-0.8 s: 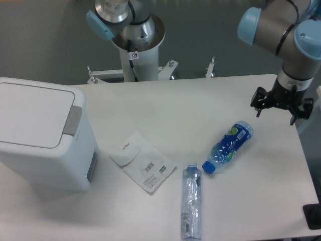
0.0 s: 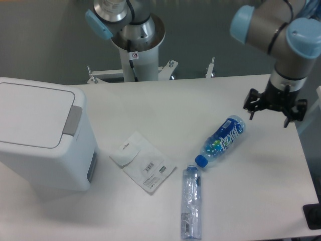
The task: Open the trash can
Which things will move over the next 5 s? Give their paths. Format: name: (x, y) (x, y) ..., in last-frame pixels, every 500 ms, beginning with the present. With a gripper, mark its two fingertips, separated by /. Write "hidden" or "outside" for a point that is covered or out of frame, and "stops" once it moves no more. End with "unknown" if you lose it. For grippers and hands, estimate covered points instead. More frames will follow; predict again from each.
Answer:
white trash can lid: (31, 115) (31, 115) (31, 115) (31, 115) (31, 115) (31, 115) (31, 115) (31, 115) (12, 88) (2, 91) (2, 93)
blue-labelled plastic bottle: (222, 140) (225, 143) (228, 145) (229, 146) (224, 142) (224, 142) (225, 143) (228, 145) (226, 144) (223, 141) (223, 141)
gripper: (286, 124)/(254, 117) (242, 133)/(209, 129) (198, 135)/(163, 131) (165, 131)/(127, 132) (115, 122)/(76, 117) (118, 133)/(80, 129) (117, 130)/(80, 126) (116, 129)/(79, 124) (117, 128)/(80, 124) (122, 128)/(83, 123) (188, 116)/(149, 115)

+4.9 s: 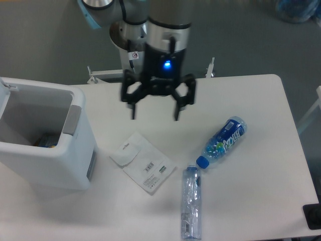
gripper: (181, 118)/(142, 116) (230, 120)/(192, 120) (243, 131)/(211, 125) (234, 148)/(207, 137) (223, 156)/(199, 143) (223, 160)/(199, 146) (221, 161)/(199, 148) (217, 159)/(203, 151) (217, 159)/(205, 151) (219, 160)/(202, 150) (235, 162)/(206, 153)

